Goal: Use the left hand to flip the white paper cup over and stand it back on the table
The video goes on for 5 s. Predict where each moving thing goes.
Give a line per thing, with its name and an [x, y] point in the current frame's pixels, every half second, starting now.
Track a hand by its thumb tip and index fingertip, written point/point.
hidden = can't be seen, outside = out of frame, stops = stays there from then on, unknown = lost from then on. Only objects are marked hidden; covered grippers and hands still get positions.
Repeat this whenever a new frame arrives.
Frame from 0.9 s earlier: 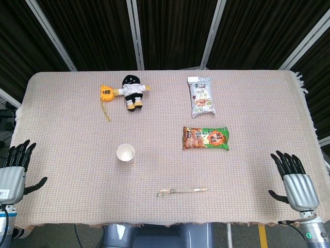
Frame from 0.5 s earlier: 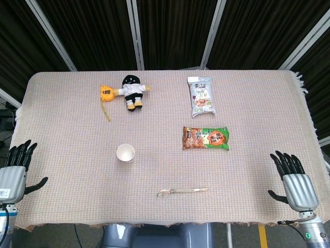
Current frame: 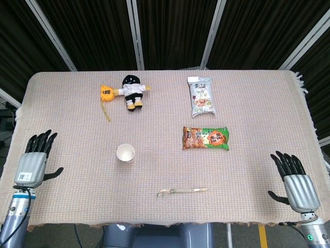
white paper cup: [126, 153] [126, 153] [126, 153] [126, 154] [120, 156] [99, 157] [94, 158] [94, 158] [101, 157] [113, 158] [122, 161]
left robot hand: [62, 168]/[56, 133] [96, 164]/[98, 135] [118, 163]/[122, 136] [125, 163]/[127, 142] [120, 164]/[121, 144] [95, 167]/[96, 141] [95, 167]/[98, 141] [99, 168]/[103, 144] [107, 166]/[109, 147] [119, 165]/[119, 149] [128, 169]/[127, 153]

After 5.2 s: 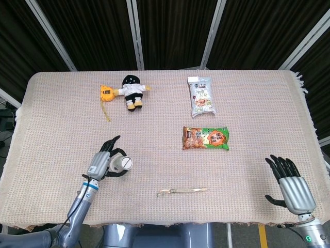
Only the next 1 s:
white paper cup: [121, 163] [114, 160] [114, 160]
left robot hand: [126, 171]/[125, 155] [111, 171]/[107, 139] [85, 169]/[79, 135]

